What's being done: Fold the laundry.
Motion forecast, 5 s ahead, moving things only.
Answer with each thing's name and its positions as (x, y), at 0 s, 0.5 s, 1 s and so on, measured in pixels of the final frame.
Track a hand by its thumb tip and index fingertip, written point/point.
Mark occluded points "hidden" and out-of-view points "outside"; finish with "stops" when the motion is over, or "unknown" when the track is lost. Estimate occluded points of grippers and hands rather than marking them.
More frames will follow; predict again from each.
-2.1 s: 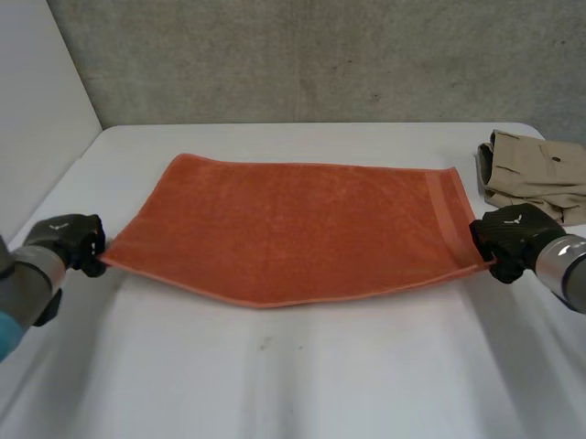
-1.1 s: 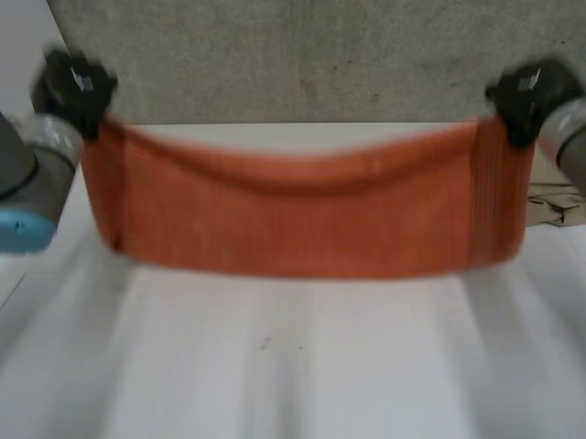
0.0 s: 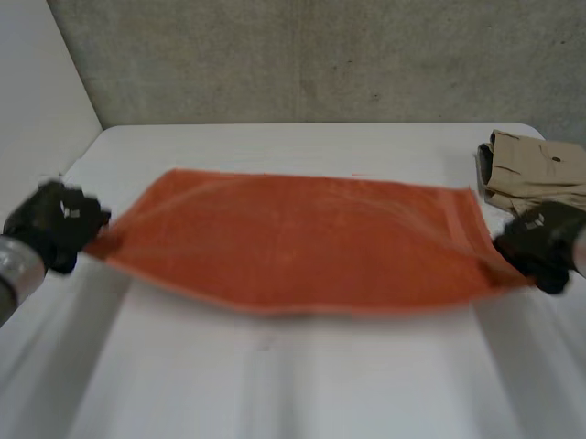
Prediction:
orange towel: (302, 242) (325, 271) (331, 245) (347, 249) (363, 254) (371, 258) (350, 262) (339, 266) (344, 270) (317, 268) (307, 269)
left robot hand: (84, 251)/(102, 234) (122, 245)/(137, 227) (163, 199)/(169, 180) (171, 210)/(179, 168) (179, 222)/(188, 157) (186, 230)/(197, 147) (191, 229)/(204, 145) (207, 240)/(223, 154) (238, 267)/(262, 180) (191, 240)/(207, 146) (256, 242)/(281, 152)
right robot hand: (540, 284)/(520, 267) (529, 254)/(508, 232) (487, 204)/(477, 184) (522, 219)/(515, 198) (557, 235)/(553, 213) (552, 252)/(544, 225) (386, 276)/(347, 232) (318, 284)/(268, 234) (398, 269)/(366, 227) (302, 298)/(260, 261) (328, 259)/(304, 175)

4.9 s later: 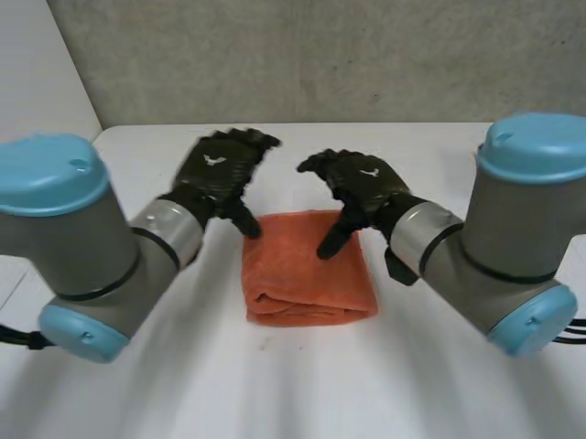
orange towel: (307, 269) (307, 269) (307, 269) (307, 269) (299, 269) (297, 268) (298, 268) (298, 267) (300, 256) (395, 207) (482, 129)
left robot hand: (255, 234)/(278, 143) (261, 283)/(292, 203) (285, 271)/(336, 179) (296, 257)/(355, 157) (295, 260)/(353, 161) (293, 258)/(351, 160) (293, 258)/(347, 156) (292, 260)/(346, 159) (292, 260)/(347, 160) (290, 260)/(347, 160) (291, 265)/(346, 167)
right robot hand: (323, 254)/(299, 168) (352, 283)/(327, 208) (367, 318)/(350, 243) (352, 325)/(342, 251) (330, 316)/(321, 252) (338, 301)/(326, 229) (316, 324)/(292, 259) (311, 324)/(286, 262) (309, 297)/(292, 243) (399, 231)/(380, 192) (488, 143)/(464, 105)

